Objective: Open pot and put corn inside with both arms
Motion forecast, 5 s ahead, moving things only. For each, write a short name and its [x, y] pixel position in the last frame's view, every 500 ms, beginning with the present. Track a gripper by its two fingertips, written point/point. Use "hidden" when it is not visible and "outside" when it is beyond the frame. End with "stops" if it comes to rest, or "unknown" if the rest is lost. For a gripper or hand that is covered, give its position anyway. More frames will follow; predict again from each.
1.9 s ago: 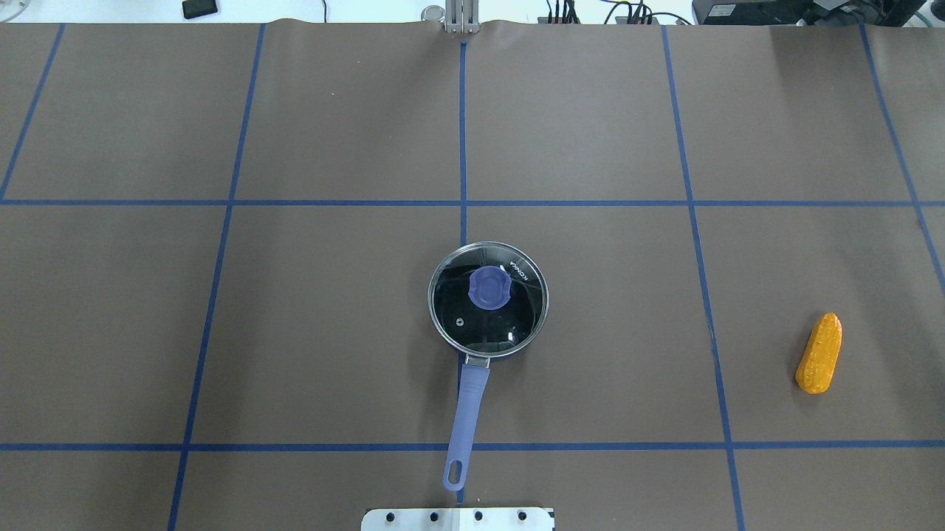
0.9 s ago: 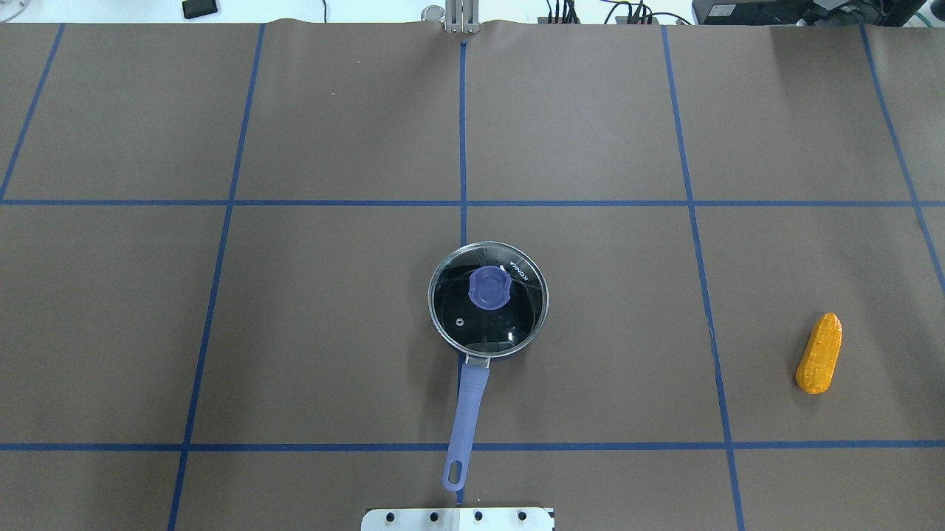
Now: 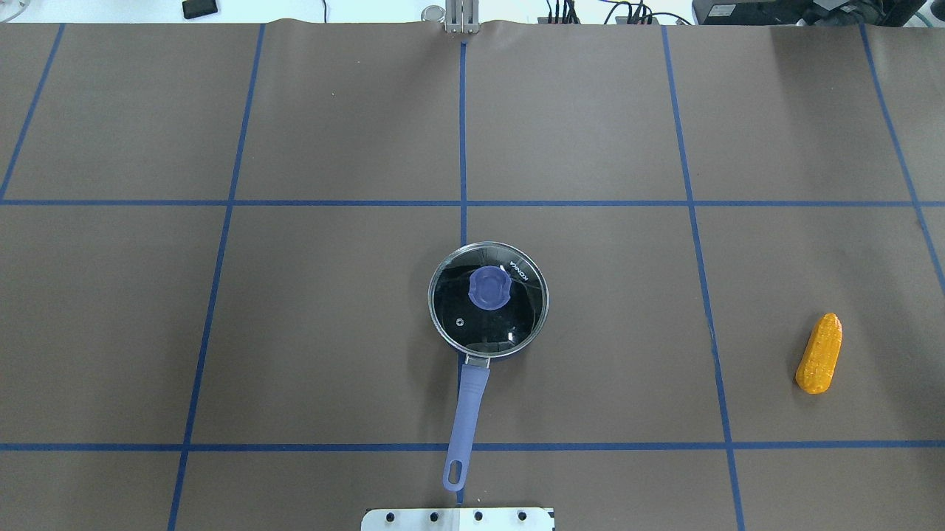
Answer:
glass lid with blue knob: [489, 299] [489, 299] [489, 299] [489, 299] [489, 299] [489, 299] [489, 299] [489, 299] [494, 299] [359, 274] [242, 269]
robot's left gripper: outside [25, 154]/[82, 165] [228, 198]/[290, 200] [358, 236]/[423, 239] [437, 258]/[501, 260] [456, 279]/[519, 278] [460, 286]/[519, 285] [470, 288]/[511, 287] [472, 286]/[515, 286] [360, 259]/[402, 267] [164, 232]/[202, 250]
robot's right gripper: outside [926, 185]/outside [924, 185]/outside [923, 185]/outside [922, 186]/outside [921, 188]/outside stops

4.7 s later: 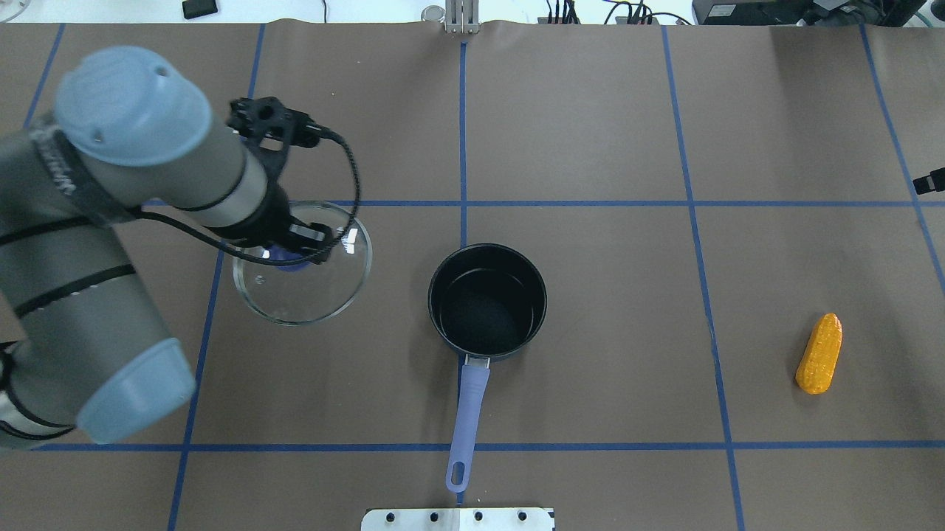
glass lid with blue knob: [301, 263] [203, 274] [105, 285] [89, 297] [87, 311] [86, 322] stops
robot's left gripper: [282, 244]/[322, 256] [107, 239]/[141, 259] [63, 271]/[92, 290] [55, 297]/[82, 315] [57, 305]/[83, 323] [49, 295]/[88, 322] outside outside outside stops
robot's right gripper: [916, 188]/outside [915, 190]/outside [915, 189]/outside [916, 188]/outside [915, 190]/outside [915, 190]/outside [913, 189]/outside [891, 200]/outside [851, 277]/[910, 275] [811, 315]/[870, 320] [802, 335]/[851, 341]

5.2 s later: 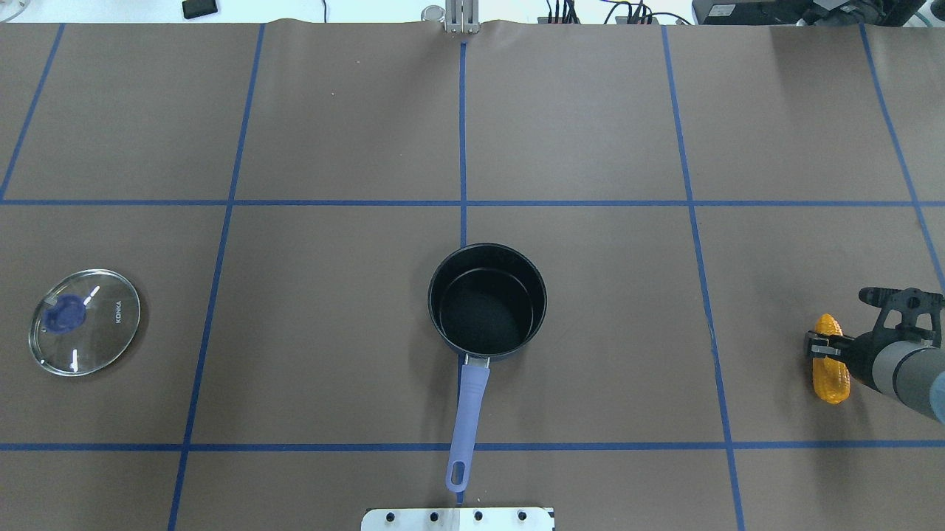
yellow corn cob: [830, 360] [767, 335] [640, 295] [535, 277] [504, 284] [506, 296] stops
robot's right gripper: [808, 339]/[841, 342] [771, 322]/[796, 323] [620, 273]/[643, 274] [502, 250]/[525, 254] [477, 251]/[522, 259] [527, 195]/[584, 203] [721, 120]/[782, 107] [937, 136]/outside outside outside outside

